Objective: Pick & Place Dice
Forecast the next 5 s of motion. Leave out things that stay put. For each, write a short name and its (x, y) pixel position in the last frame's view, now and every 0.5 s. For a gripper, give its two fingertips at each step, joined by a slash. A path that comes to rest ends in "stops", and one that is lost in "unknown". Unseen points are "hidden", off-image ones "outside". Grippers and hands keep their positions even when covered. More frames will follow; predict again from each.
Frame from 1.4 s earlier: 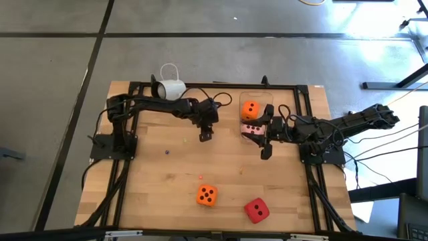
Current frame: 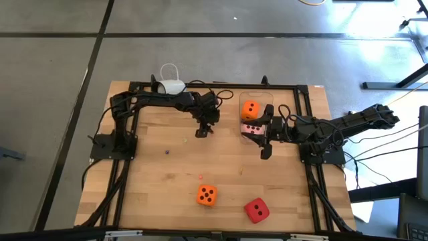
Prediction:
robot's left gripper: (213, 125)/(212, 131) (213, 126)/(211, 132) (213, 128)/(211, 134) (213, 130)/(211, 136) (213, 131)/(212, 136) (213, 132)/(212, 134) (214, 131)/(213, 133) (220, 133)/(220, 135) (242, 122)/(242, 124) (249, 112)/(248, 114) (249, 111)/(249, 117)
robot's right gripper: (241, 133)/(243, 123) (241, 133)/(243, 123) (241, 133)/(243, 123) (241, 133)/(243, 123) (241, 133)/(243, 123) (241, 133)/(243, 123) (241, 133)/(243, 123) (241, 133)/(243, 123) (243, 138)/(243, 127) (245, 142)/(244, 131) (245, 142)/(244, 131)

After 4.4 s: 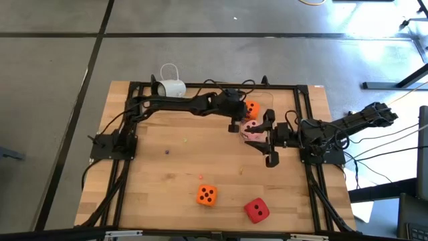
robot's left gripper: (249, 112)/(249, 114) (249, 112)/(249, 117) (241, 113)/(242, 119) (235, 129)/(234, 135) (225, 135)/(224, 141) (216, 133)/(216, 138) (189, 122)/(191, 127) (187, 127)/(189, 135) (185, 130)/(187, 138) (184, 135)/(186, 142) (185, 136)/(187, 144)
robot's right gripper: (245, 142)/(244, 131) (245, 142)/(244, 131) (244, 142)/(244, 131) (244, 142)/(244, 131) (244, 143)/(244, 132) (244, 143)/(244, 132) (242, 136)/(244, 125) (243, 123)/(247, 113) (242, 125)/(246, 116) (241, 126)/(245, 117) (241, 128)/(244, 119)

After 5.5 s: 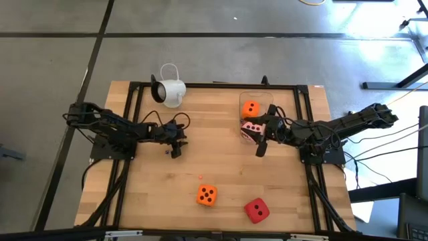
tiny green die: (185, 141) (188, 138) (191, 136) (207, 121) (233, 115) (250, 113) (251, 112) hidden hidden hidden hidden
robot's left gripper: (185, 139)/(186, 143) (187, 140)/(187, 141) (192, 135)/(192, 136) (208, 119)/(208, 121) (233, 114)/(233, 115) (252, 112)/(252, 114) (250, 110)/(251, 114) (247, 116)/(248, 120) (235, 131)/(235, 134) (222, 144)/(221, 147) (216, 164)/(215, 167)
robot's right gripper: (241, 128)/(244, 119) (241, 128)/(244, 119) (241, 128)/(244, 119) (241, 128)/(244, 119) (241, 127)/(244, 118) (241, 127)/(244, 118) (241, 127)/(244, 118) (241, 127)/(244, 118) (241, 128)/(244, 119) (242, 139)/(244, 130) (262, 190)/(255, 181)

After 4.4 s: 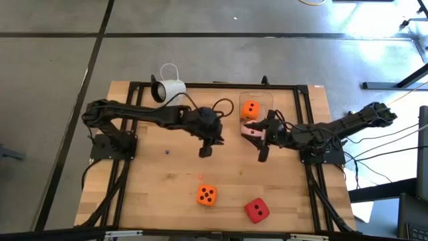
large red die: (257, 210) (257, 210) (257, 210) (257, 210) (257, 210) (257, 210) (254, 206) (248, 191) (248, 189) stops
robot's left gripper: (223, 141)/(223, 144) (216, 160)/(216, 163) (214, 169)/(214, 172) (214, 165)/(214, 168) (214, 164)/(215, 166) (216, 165)/(216, 168) (217, 162)/(218, 167) (217, 168)/(218, 172) (218, 173)/(219, 177) (222, 174)/(222, 179) (238, 170)/(238, 177)
robot's right gripper: (241, 134)/(244, 125) (255, 179)/(249, 169) (283, 222)/(272, 214) outside outside outside/(265, 236) (259, 228)/(259, 218) (248, 212)/(249, 202) (247, 208)/(248, 199) (250, 212)/(250, 203) (251, 218)/(253, 208)

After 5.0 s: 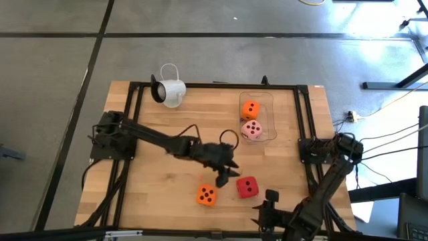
large red die: (247, 187) (247, 187) (247, 187) (247, 187) (247, 188) (247, 189) (247, 190) (248, 191) (250, 189) (254, 182) (257, 175)
robot's left gripper: (238, 170)/(238, 177) (242, 167)/(243, 173) (243, 169)/(244, 173) (242, 173)/(243, 177) (248, 175)/(250, 179) (244, 180)/(246, 186) (243, 186)/(244, 190) (246, 186)/(246, 187) (252, 178)/(252, 178) (262, 132)/(262, 132) (258, 121)/(258, 121)
robot's right gripper: (251, 218)/(253, 208) (251, 221)/(252, 211) (249, 220)/(251, 210) (248, 214)/(250, 204) (250, 211)/(251, 202) (251, 208)/(253, 199) (250, 208)/(253, 199) (254, 211)/(256, 202) (258, 214)/(261, 205) stops

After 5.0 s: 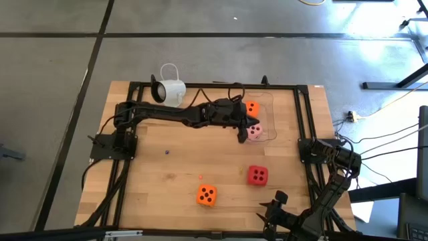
large red die: (257, 175) (257, 175) (257, 175) (257, 175) (257, 175) (257, 173) (256, 171) (257, 170) (258, 167) (258, 155) (258, 136)
robot's left gripper: (258, 121)/(258, 121) (256, 144)/(256, 145) (243, 151)/(242, 159) (233, 158)/(231, 165) (233, 158)/(231, 166) (233, 158)/(231, 166) (233, 159)/(230, 166) (233, 159)/(230, 166) (232, 159)/(230, 166) (231, 159)/(229, 166) (228, 158)/(226, 165)
robot's right gripper: (257, 213)/(260, 204) (257, 213)/(260, 204) (259, 199)/(261, 189) (256, 187)/(258, 178) (258, 187)/(259, 178) (258, 187)/(259, 178) (257, 181)/(257, 174) (256, 176)/(257, 174) (262, 170)/(263, 169) (252, 163)/(252, 162) (253, 144)/(254, 144)

